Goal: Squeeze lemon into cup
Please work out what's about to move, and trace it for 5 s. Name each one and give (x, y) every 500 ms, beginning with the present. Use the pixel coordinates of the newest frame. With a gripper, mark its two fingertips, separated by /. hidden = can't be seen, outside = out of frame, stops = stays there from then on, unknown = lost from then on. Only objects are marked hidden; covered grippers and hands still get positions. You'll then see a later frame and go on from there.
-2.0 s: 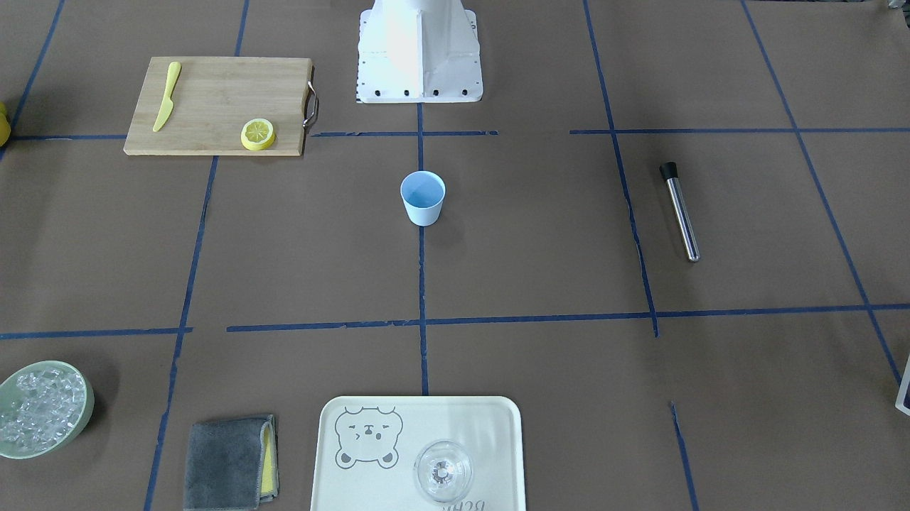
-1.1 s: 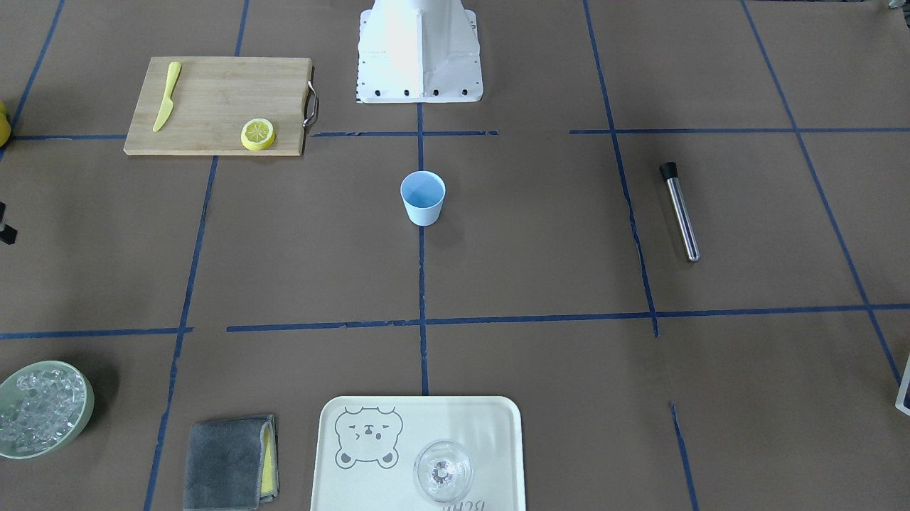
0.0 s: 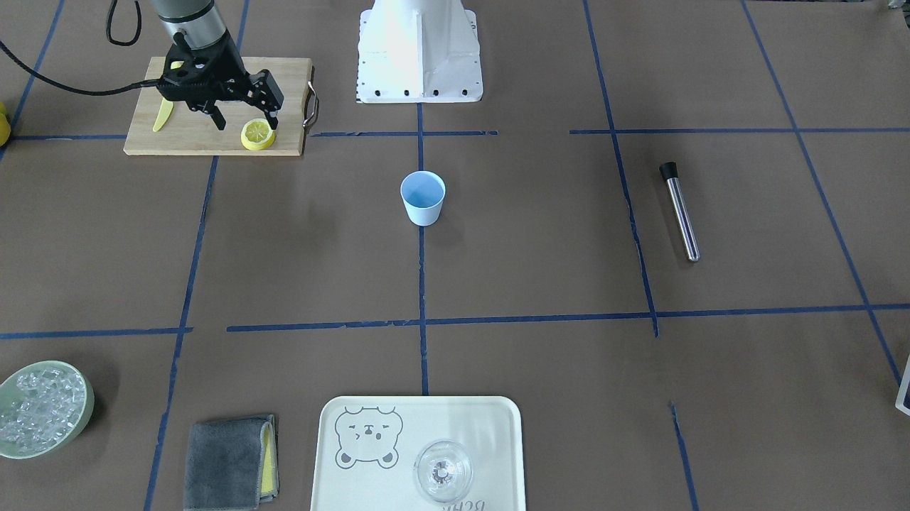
robot's right gripper: (274, 130)/(225, 131) (284, 127)/(237, 127) (284, 129)/(239, 128) (281, 133)/(236, 132) (282, 134)/(239, 133) (283, 134)/(241, 133) (282, 135)/(240, 134) (281, 138)/(239, 137) (279, 140)/(238, 139) (277, 141)/(243, 140) (276, 141)/(245, 140)

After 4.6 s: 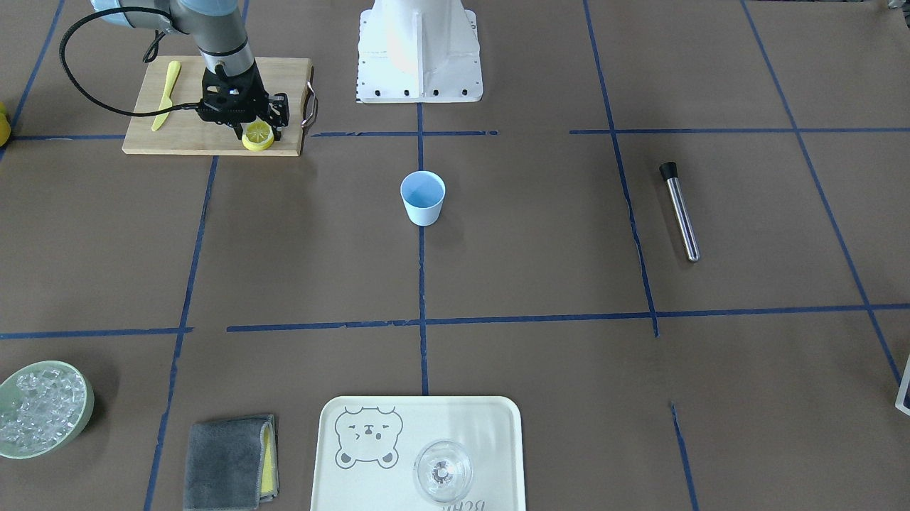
yellow lemon piece: (257, 133) (258, 133) (259, 133) (258, 130) (258, 125) (255, 117) (279, 113) (332, 137) (395, 175) (412, 174) (421, 170)
robot's right gripper: (276, 141)/(243, 140) (276, 141)/(246, 140) (277, 141)/(247, 140) (276, 138)/(249, 138) (274, 132)/(249, 132) (273, 117)/(246, 117) (290, 109)/(259, 109) (357, 141)/(325, 141) (415, 178)/(383, 176) (434, 182)/(403, 178) (439, 173)/(408, 170)

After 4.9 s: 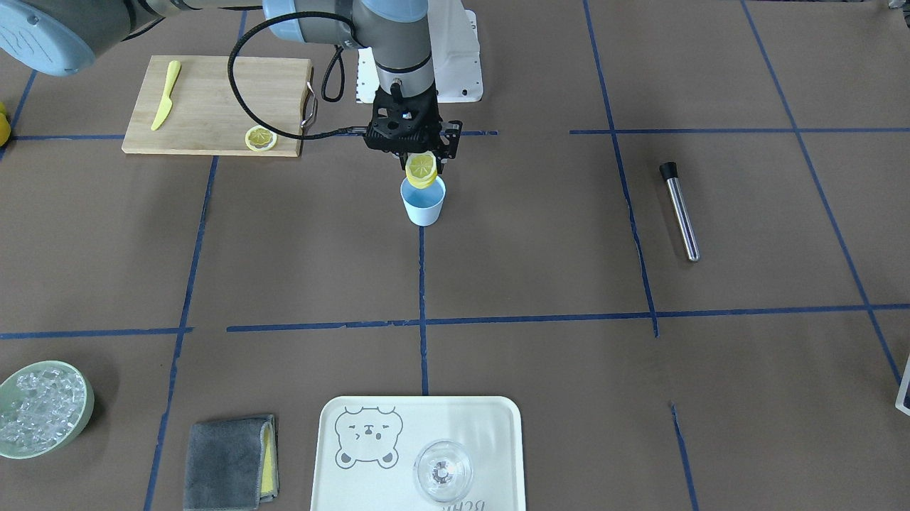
yellow lemon piece: (421, 169) (421, 173) (421, 182) (422, 191) stops
robot's left gripper: outside outside outside outside outside outside/(874, 152) (822, 152)/(765, 151) (739, 179)/(688, 180) (720, 205)/(673, 204) (719, 221)/(673, 220) (713, 227)/(668, 226)
robot's right gripper: (438, 173)/(407, 170) (438, 177)/(407, 173) (437, 182)/(404, 178) (444, 180)/(395, 175) (386, 206)/(332, 203) (256, 239)/(194, 242) (114, 243)/(43, 253) (26, 222)/outside (11, 215)/outside stops

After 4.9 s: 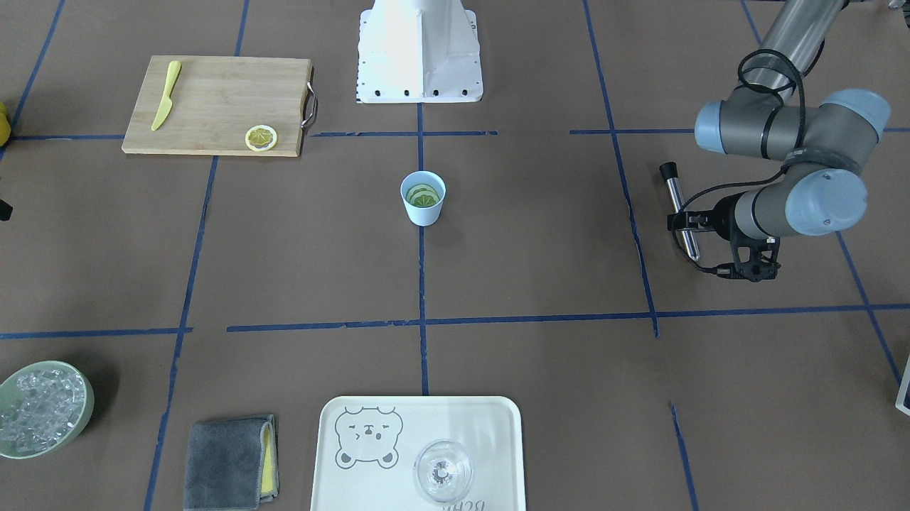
steel muddler with black tip: (680, 212) (680, 212) (680, 212) (679, 208) (678, 204) (643, 214) (598, 219) (550, 166) (506, 123) (485, 130) (468, 142)
robot's left gripper: (714, 227)/(669, 226) (708, 228)/(664, 226) (702, 228)/(666, 226) (687, 226)/(673, 225) (688, 219)/(673, 217) (671, 242)/(651, 239) (609, 227)/(588, 224) (553, 153)/(532, 146) (528, 123)/(508, 117) (504, 127)/(486, 122) (465, 146)/(448, 143)
robot's right gripper: (7, 215)/outside (7, 215)/outside (8, 215)/outside (8, 215)/outside (9, 214)/outside (8, 212)/outside outside outside outside outside outside

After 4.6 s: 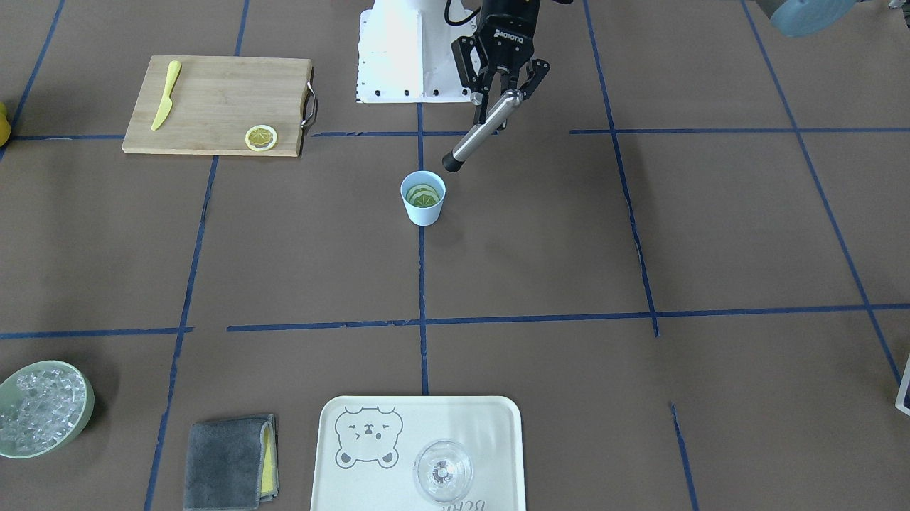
steel muddler with black tip: (481, 132) (464, 145) (448, 158) (439, 165) (437, 167) (435, 169) (479, 178) (524, 187) (571, 194) (628, 193) (685, 192)
robot's left gripper: (496, 130)/(478, 126) (462, 149)/(445, 146) (454, 157)/(437, 155) (449, 171)/(433, 169) (447, 179)/(431, 177) (445, 169)/(428, 166) (459, 153)/(441, 148) (511, 183)/(492, 179) (585, 204)/(567, 201) (656, 208)/(638, 206) (705, 205)/(689, 205)

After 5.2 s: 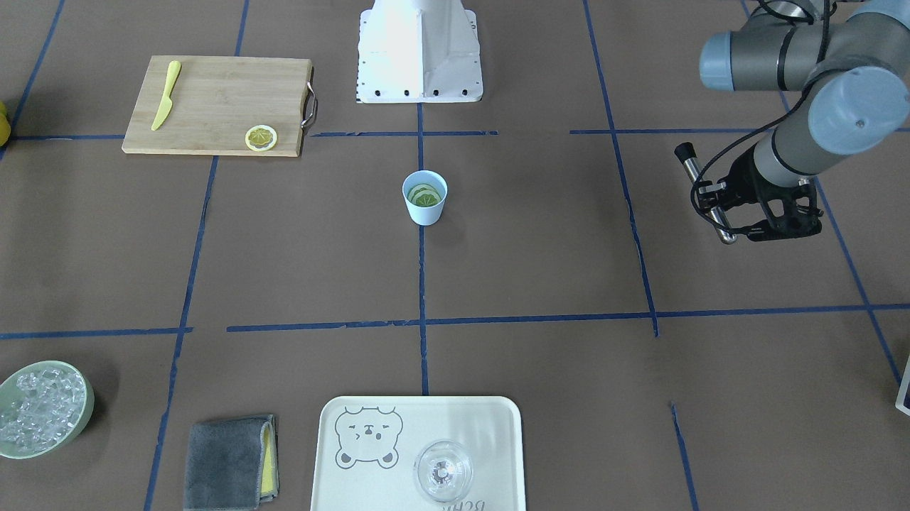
steel muddler with black tip: (705, 192) (715, 209) (720, 223) (715, 227) stops
robot's left gripper: (717, 208)/(702, 210) (731, 226)/(717, 228) (732, 237)/(715, 239) (748, 235)/(701, 240) (804, 245)/(751, 245) outside/(892, 228) outside outside stops

